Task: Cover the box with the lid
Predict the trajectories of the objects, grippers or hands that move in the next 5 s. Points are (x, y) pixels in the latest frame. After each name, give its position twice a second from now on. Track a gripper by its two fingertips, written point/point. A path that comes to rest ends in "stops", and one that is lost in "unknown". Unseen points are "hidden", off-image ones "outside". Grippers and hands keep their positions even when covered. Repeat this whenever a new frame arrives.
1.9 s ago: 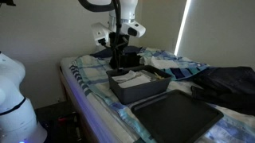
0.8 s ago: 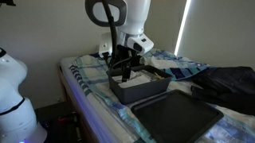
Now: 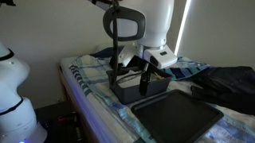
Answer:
dark grey box lid: (177, 116) (177, 116) (177, 116) (177, 116) (181, 113) (184, 108) (188, 99) (193, 90) (197, 85) (195, 78) (195, 75)
gripper: (144, 95)/(146, 81) (147, 113)/(155, 97) (143, 132)/(153, 115) (146, 130)/(155, 115) (152, 128)/(156, 120) (163, 123)/(165, 120) (172, 109)/(173, 105) (185, 88)/(185, 86) (190, 74)/(190, 73) (183, 61)/(183, 60) (183, 60)/(183, 59)

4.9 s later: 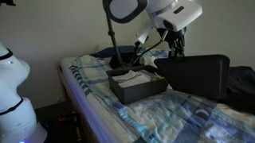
dark grey box lid: (194, 76) (200, 70) (208, 55) (198, 41) (190, 38) (184, 44) (178, 50) (171, 55) (157, 54) (145, 51) (144, 52)
gripper: (183, 61)/(183, 60) (187, 52)/(187, 51) (194, 38)/(195, 37) (188, 20)/(189, 18) (168, 19)/(168, 18) (164, 23)/(164, 22) (164, 28)/(165, 27) (159, 39)/(160, 38) (142, 33)/(143, 32) (128, 32)/(129, 31) (128, 33)/(128, 32)

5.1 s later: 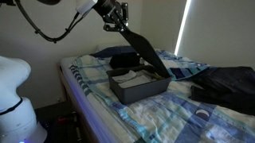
dark grey box lid: (145, 52) (147, 54) (146, 60) (144, 67) (142, 70) (140, 71) (139, 73) (137, 75) (135, 77) stops
gripper: (128, 33)/(129, 32) (129, 36)/(129, 35) (124, 48)/(125, 48) (121, 58)/(122, 57) (118, 61)/(119, 60) (113, 66)/(114, 65) (110, 69)/(112, 67) (100, 75)/(111, 67) (101, 71)/(115, 61) (114, 69)/(129, 57) (140, 78)/(149, 71)

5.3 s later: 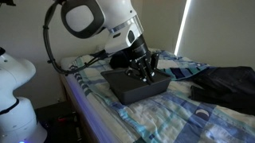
gripper: (149, 84)/(153, 81) (150, 90)/(151, 89) (143, 92)/(143, 92) (137, 89)/(137, 89) (136, 87)/(136, 87) (136, 87)/(137, 86) (138, 88)/(138, 87) (137, 90)/(137, 90) (140, 89)/(141, 88) (146, 86)/(146, 86) (145, 88)/(145, 88)

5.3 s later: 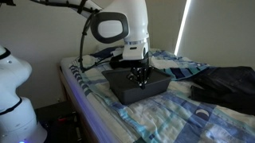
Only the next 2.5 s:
gripper: (143, 88)/(143, 88) (141, 87)/(141, 87) (139, 86)/(140, 86) (139, 86)/(139, 86) (141, 87)/(142, 87) (149, 78)/(151, 77)

